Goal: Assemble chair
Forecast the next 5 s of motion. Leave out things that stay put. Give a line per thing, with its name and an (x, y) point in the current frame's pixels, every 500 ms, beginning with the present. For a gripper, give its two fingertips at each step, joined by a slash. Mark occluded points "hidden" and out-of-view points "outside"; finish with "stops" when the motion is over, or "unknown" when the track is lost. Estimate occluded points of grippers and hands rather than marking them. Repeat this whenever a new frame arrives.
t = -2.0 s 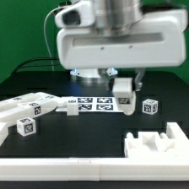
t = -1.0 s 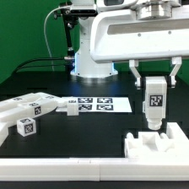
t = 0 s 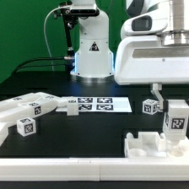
white chair leg: (176, 123) (179, 129) (180, 132) stops
gripper: (170, 111)/(187, 111) (171, 120)/(187, 120) (172, 122)/outside (170, 121)/(187, 120) (155, 117)/outside (153, 123)/outside (166, 126)/(185, 127) (169, 124)/(183, 129) (167, 123)/(179, 129) (160, 114)/outside (165, 118)/outside

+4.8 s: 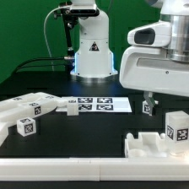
gripper: (158, 116)/outside (168, 119)/outside (176, 118)/outside (182, 120)/outside (167, 116)/outside (159, 118)/outside (163, 122)/outside (169, 121)/(187, 123) (175, 119)/(187, 125) (167, 118)/outside (161, 120)/outside

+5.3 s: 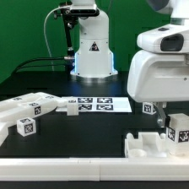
gripper: (168, 125)/outside (176, 124)/outside (171, 124)/(187, 128) (172, 124)/(183, 130) (166, 123)/outside (161, 128)/outside (170, 127)/(187, 128) (169, 127)/(185, 131) (168, 127)/(178, 132) (164, 126)/outside (165, 129)/outside

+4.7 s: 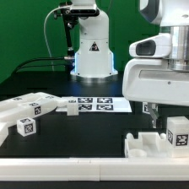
gripper: (163, 127)/outside (168, 130)/outside (172, 129)/outside (170, 128)/(176, 134) (166, 123)/outside (159, 124)/outside (164, 126)/outside (170, 125)/(187, 127) (182, 126)/outside (186, 127)/outside (186, 125)/outside

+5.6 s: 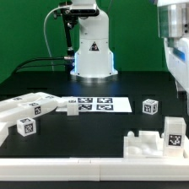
gripper: (183, 102)/outside (172, 101)/(184, 111) (157, 99)/(179, 107) (132, 101)/(163, 104) (109, 103)/(141, 101) (80, 101)/(109, 99) (82, 101)/(111, 100) (54, 98)/(82, 98) (58, 99)/(84, 97) (58, 98)/(84, 97) (55, 99)/(81, 99)

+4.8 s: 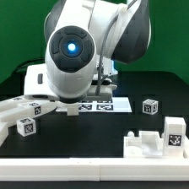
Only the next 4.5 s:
white chair leg: (73, 106) (73, 106) hidden hidden (80, 78) (97, 81) (112, 84) (118, 86) (130, 99) (140, 115)
gripper: (55, 99)/(81, 100) (58, 100)/(83, 101) (57, 104)/(81, 106) (66, 102)/(77, 103) (74, 75)/(87, 75) (83, 79)/(96, 80) (109, 67)/(123, 66) (109, 81)/(124, 81) (109, 79)/(125, 79) (134, 107)/(152, 107)

